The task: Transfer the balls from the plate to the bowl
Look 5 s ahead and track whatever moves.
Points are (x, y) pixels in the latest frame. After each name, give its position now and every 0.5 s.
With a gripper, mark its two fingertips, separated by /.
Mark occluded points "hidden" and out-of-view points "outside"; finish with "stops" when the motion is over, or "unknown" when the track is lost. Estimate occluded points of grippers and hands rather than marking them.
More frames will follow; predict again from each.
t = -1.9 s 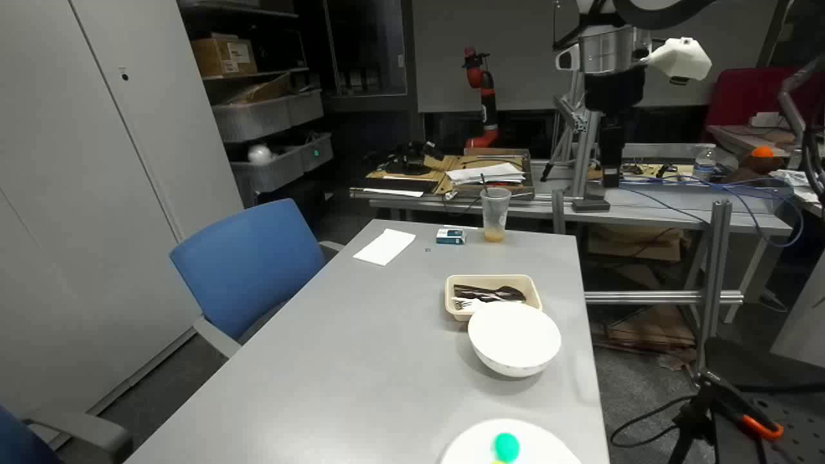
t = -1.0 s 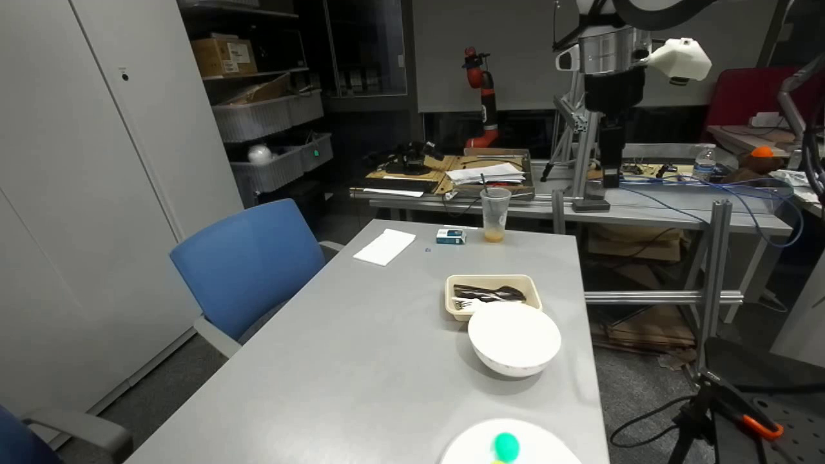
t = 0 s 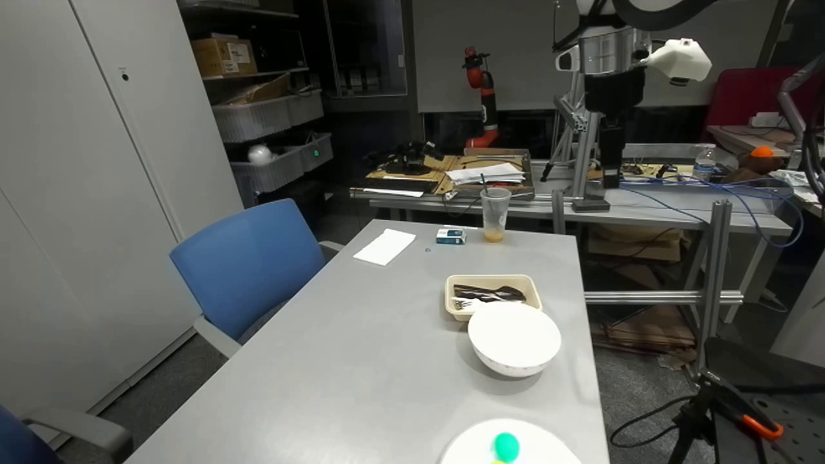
gripper: (613, 162)/(612, 185) (546, 127)/(539, 147) (532, 126)/(523, 146) (520, 158)/(513, 182) (508, 246)/(507, 282) (509, 272)/(513, 313) (499, 304)/(504, 349) (493, 360)/(501, 409) (508, 392)/(522, 444) (505, 403)/(524, 455) (502, 409)/(524, 463)

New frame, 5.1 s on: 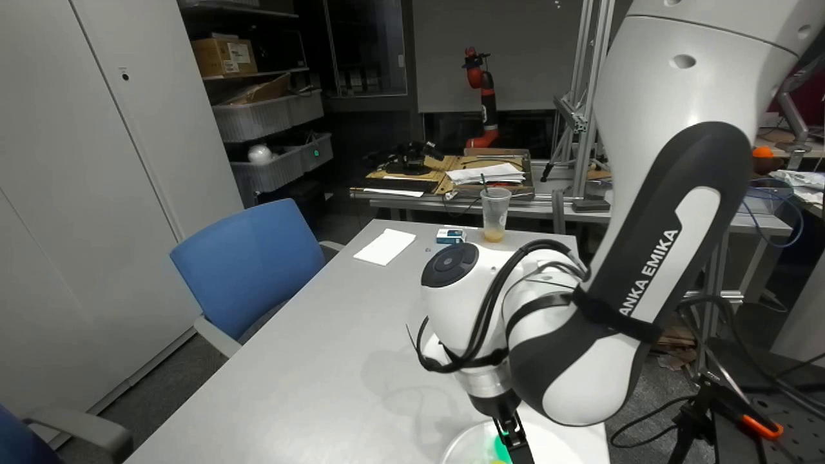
green ball: (507, 447) (507, 447) (508, 450) (507, 448) (508, 406) (511, 349) (511, 337) (510, 345) stops
gripper: (502, 410)/outside (504, 418)/outside (510, 432)/outside (509, 435)/(518, 458) (513, 397)/(521, 419) (513, 330)/(517, 347) (520, 329)/(522, 345) (512, 337)/(510, 351) (513, 335)/(508, 357) (515, 327)/(506, 362) (514, 328)/(508, 363)

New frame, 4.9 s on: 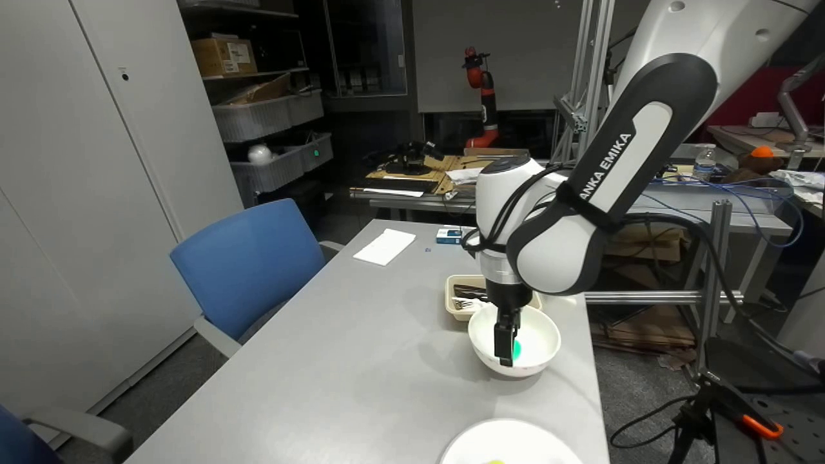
yellow ball: (495, 463) (495, 463) (495, 463) (495, 463) (495, 463) (495, 463) (495, 463) (498, 462) (506, 455) (517, 414) (526, 354)
gripper: (515, 328)/(508, 362) (503, 338)/(502, 378) (501, 340)/(501, 381) (502, 376)/(511, 425) (496, 401)/(511, 455) (492, 419)/outside (486, 430)/outside (490, 445)/outside (493, 454)/outside (515, 410)/(525, 432) (518, 344)/(524, 362)

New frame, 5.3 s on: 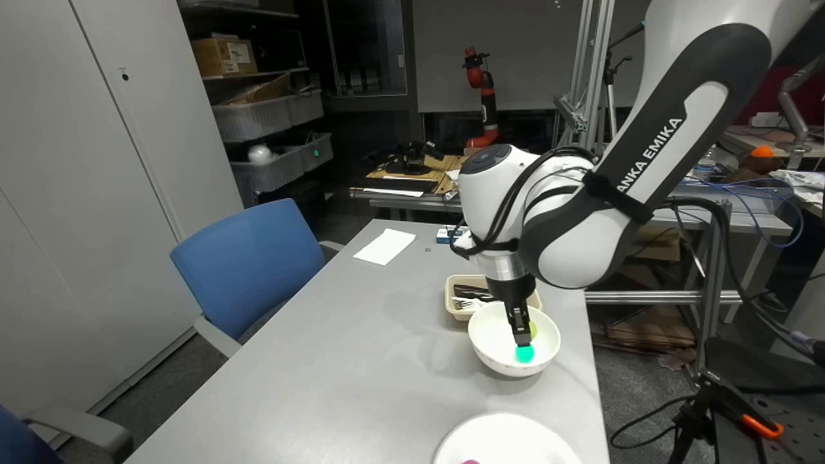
yellow ball: (527, 330) (508, 332) (506, 343) (493, 345) (497, 344) (498, 348) hidden hidden hidden hidden hidden
gripper: (520, 326)/(524, 343) (503, 328)/(502, 343) (503, 327)/(500, 352) (505, 322)/(500, 356) (507, 322)/(503, 357) (497, 316)/(501, 356) (482, 352)/(493, 401) (483, 401)/(500, 456) (471, 414)/outside (464, 421)/outside (469, 421)/outside

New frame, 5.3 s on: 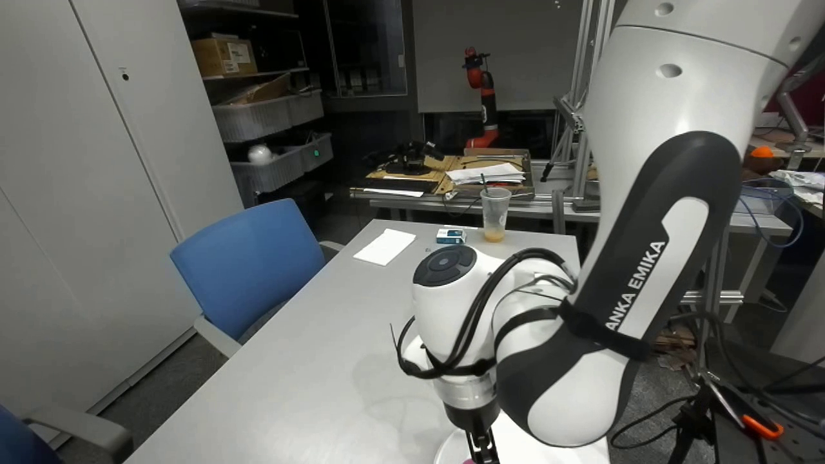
pink ball: (474, 463) (476, 463) (476, 463) hidden hidden (513, 415) (517, 368) (515, 339) (508, 337) (501, 342) (499, 350)
gripper: (475, 426)/outside (476, 439)/outside (478, 445)/outside (478, 455)/outside (479, 462)/outside (503, 426)/(513, 451) (516, 353)/(523, 374) (509, 319)/(508, 335) (503, 327)/(500, 341) (512, 333)/(504, 358) (513, 329)/(503, 362)

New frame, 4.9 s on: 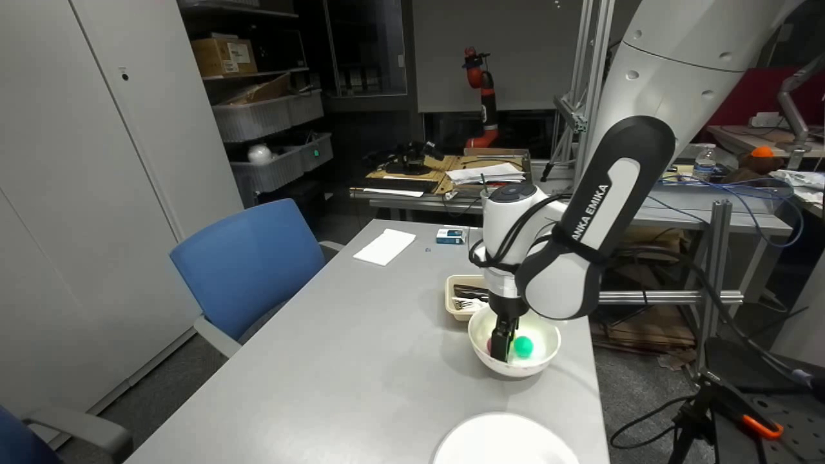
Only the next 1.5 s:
gripper: (513, 329)/(503, 362) (511, 330)/(502, 363) (518, 295)/(511, 328) (523, 275)/(519, 310)

